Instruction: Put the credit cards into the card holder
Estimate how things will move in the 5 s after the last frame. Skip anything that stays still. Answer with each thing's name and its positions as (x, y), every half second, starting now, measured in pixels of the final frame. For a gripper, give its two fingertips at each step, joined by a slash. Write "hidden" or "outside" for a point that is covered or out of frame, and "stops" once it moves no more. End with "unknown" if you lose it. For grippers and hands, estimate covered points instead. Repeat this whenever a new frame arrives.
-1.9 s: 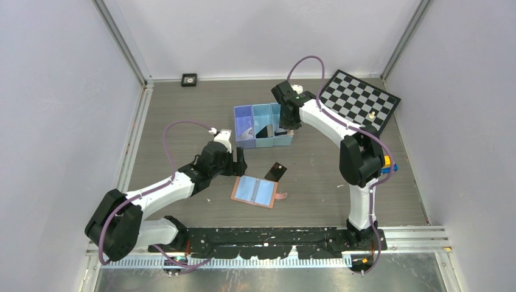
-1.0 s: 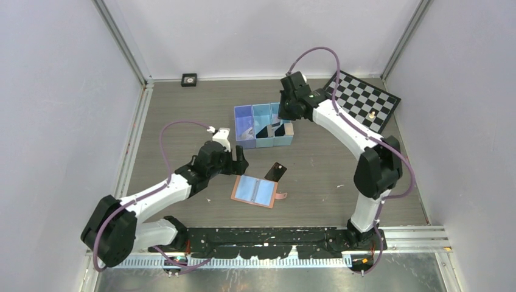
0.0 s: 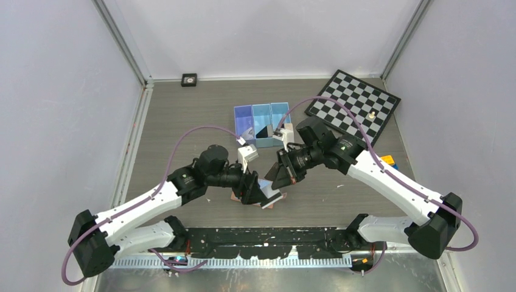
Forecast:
white card with black stripe: (269, 194) (272, 194) (271, 184) (269, 172) (269, 172) (268, 179) (262, 189) (256, 190) stops
robot's left gripper: (260, 187)/(267, 198) (265, 203)/(265, 203) (266, 194)/(267, 194) (266, 181)/(267, 181) (266, 179)/(266, 179) (250, 178)/(262, 179) (223, 187)/(238, 187) (226, 189)/(236, 190) (228, 185)/(236, 186) stops
robot's right gripper: (274, 186)/(274, 186) (274, 190)/(277, 188) (284, 167)/(295, 166) (273, 157)/(276, 159) (269, 165)/(269, 166) (272, 170)/(272, 170) (264, 190)/(264, 190) (257, 186)/(257, 186) stops

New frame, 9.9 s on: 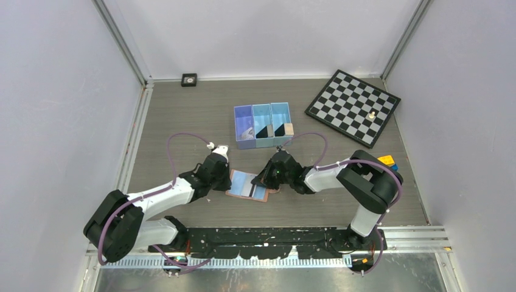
robot's left gripper: (229, 183)/(231, 183) (229, 183)/(231, 183) (230, 183)/(231, 183) (230, 183)/(231, 183) (230, 183)/(231, 183) (232, 183)/(233, 183) (237, 187)/(238, 187) stops
robot's right gripper: (253, 183)/(253, 183) (249, 181)/(249, 181) (250, 180)/(250, 180) (253, 180)/(253, 180) (253, 179)/(253, 179) (248, 179)/(248, 179) (258, 180)/(263, 181) (269, 182)/(277, 185) (263, 186)/(268, 188) (253, 183)/(256, 184) (257, 180)/(264, 182)

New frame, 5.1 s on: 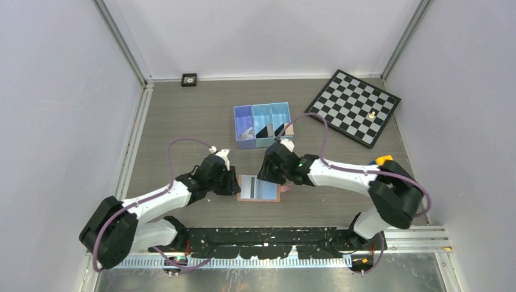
black credit card: (280, 131) (280, 131) (280, 131) (280, 131) (281, 131) (284, 130) (286, 129) (287, 128) (290, 120) (273, 159) (262, 193)
robot's left gripper: (234, 189)/(240, 189) (222, 159)/(241, 158) (215, 156)/(235, 158) (213, 157)/(234, 159) (213, 157)/(233, 159) (213, 158)/(233, 160) (213, 158)/(233, 160) (213, 158)/(234, 160) (216, 156)/(235, 158) (240, 159)/(253, 165) (254, 186)/(260, 196)
robot's right gripper: (259, 176)/(268, 178) (287, 134)/(304, 137) (286, 129)/(303, 131) (281, 130)/(298, 132) (284, 128)/(301, 130) (288, 127)/(298, 128) (291, 126)/(297, 127) (294, 125)/(295, 125) (294, 117)/(294, 117) (275, 153)/(275, 153) (265, 184)/(265, 184)

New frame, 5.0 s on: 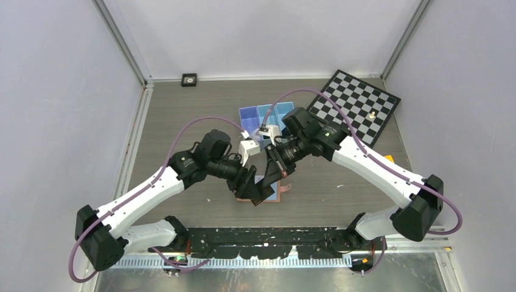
robot's left gripper: (254, 186)/(260, 196) (261, 196)/(262, 200) (261, 199)/(261, 199) (253, 196)/(254, 196) (254, 188)/(255, 188) (255, 187)/(255, 187) (255, 189)/(256, 188) (257, 188)/(258, 188) stops
robot's right gripper: (265, 184)/(265, 184) (266, 189)/(266, 189) (266, 191)/(273, 186) (284, 183)/(295, 183) (286, 181)/(293, 182) (288, 183)/(292, 184) (290, 184)/(291, 184) stops

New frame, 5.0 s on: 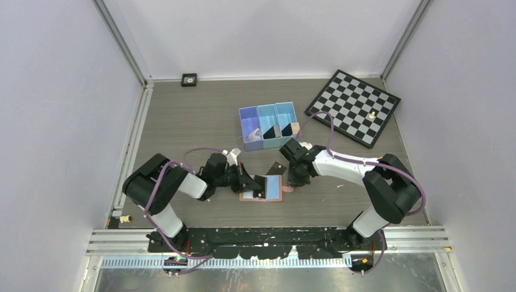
robot's left gripper: (260, 187)/(260, 187) (261, 187)/(262, 187) (252, 184)/(257, 183) (248, 188)/(253, 188) (249, 188)/(254, 188) (252, 187)/(257, 187) (249, 186)/(256, 185) (248, 184)/(255, 184) (242, 185)/(250, 185) stops
robot's right gripper: (293, 185)/(293, 185) (293, 185)/(293, 185) (294, 185)/(294, 185) (294, 185)/(294, 185) (294, 185)/(294, 185) (294, 185)/(294, 185) (299, 172)/(308, 173) (275, 175)/(279, 176) (264, 180)/(268, 181) (260, 181)/(262, 182) (259, 182)/(260, 182)

